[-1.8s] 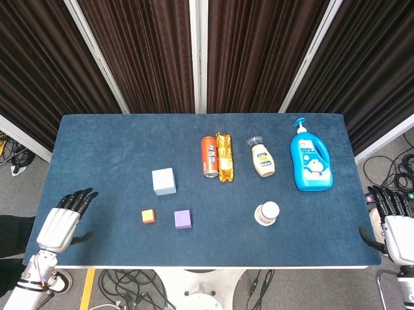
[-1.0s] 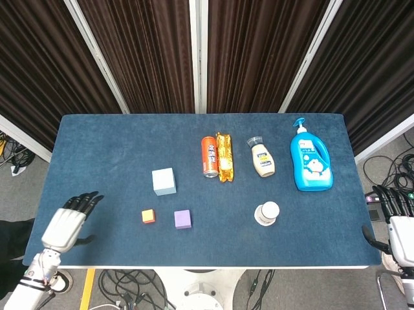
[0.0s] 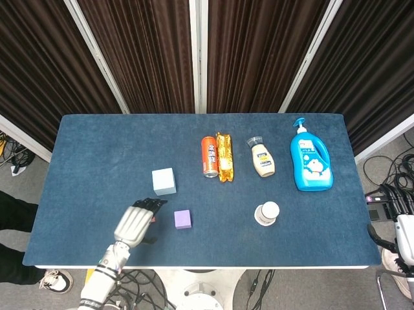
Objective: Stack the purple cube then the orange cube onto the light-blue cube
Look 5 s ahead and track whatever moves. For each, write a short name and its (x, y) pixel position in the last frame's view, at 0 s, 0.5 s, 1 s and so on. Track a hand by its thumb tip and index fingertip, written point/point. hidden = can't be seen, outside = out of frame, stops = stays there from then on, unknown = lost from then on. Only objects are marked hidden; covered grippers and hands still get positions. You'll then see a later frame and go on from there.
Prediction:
purple cube: (182, 220) (182, 220) (182, 220) (182, 220) (182, 219) (179, 211) (177, 198) (173, 186) (167, 178) (165, 178) (162, 176)
left robot hand: (156, 239)/(167, 201) (171, 236)/(180, 198) (177, 235)/(185, 201) (181, 232)/(186, 202) (183, 228)/(187, 202) (181, 220)/(183, 195) (178, 207)/(183, 183) (173, 195)/(180, 171) (168, 187)/(174, 164) (165, 187)/(172, 164) (162, 184)/(169, 162)
right robot hand: (369, 225)/(380, 185) (372, 225)/(384, 185) (374, 223)/(387, 184) (375, 222)/(389, 183) (375, 222)/(390, 181) (374, 222)/(388, 182) (371, 223)/(383, 183) (369, 223)/(380, 184) stops

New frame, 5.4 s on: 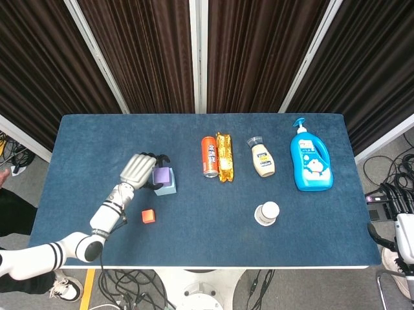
orange cube: (148, 216) (148, 216) (148, 216) (148, 216) (148, 216) (148, 216) (148, 216) (148, 216) (146, 214) (133, 195) (135, 179)
left robot hand: (162, 185)/(169, 162) (164, 184)/(169, 161) (163, 188)/(170, 158) (156, 191)/(164, 153) (135, 215)/(142, 175) (139, 227)/(143, 190) (148, 227)/(150, 194) (150, 223)/(151, 195) (149, 219)/(149, 197) (136, 200)/(137, 178) (138, 185)/(142, 162)

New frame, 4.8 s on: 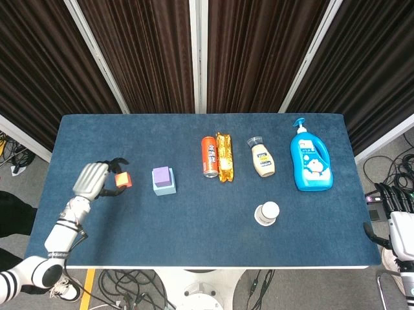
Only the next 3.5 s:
orange cube: (124, 181) (153, 175) (164, 173) (162, 173) stops
left robot hand: (126, 187)/(129, 163) (155, 181)/(162, 159) (165, 179)/(172, 158) (163, 179)/(170, 157) (162, 179)/(169, 157) (161, 183)/(168, 152) (135, 197)/(143, 160) (95, 217)/(102, 179)
right robot hand: (365, 223)/(375, 184) (365, 223)/(375, 184) (366, 222)/(376, 183) (366, 223)/(376, 183) (365, 223)/(375, 184) (365, 223)/(376, 184) (365, 223)/(375, 184) (360, 226)/(367, 186)

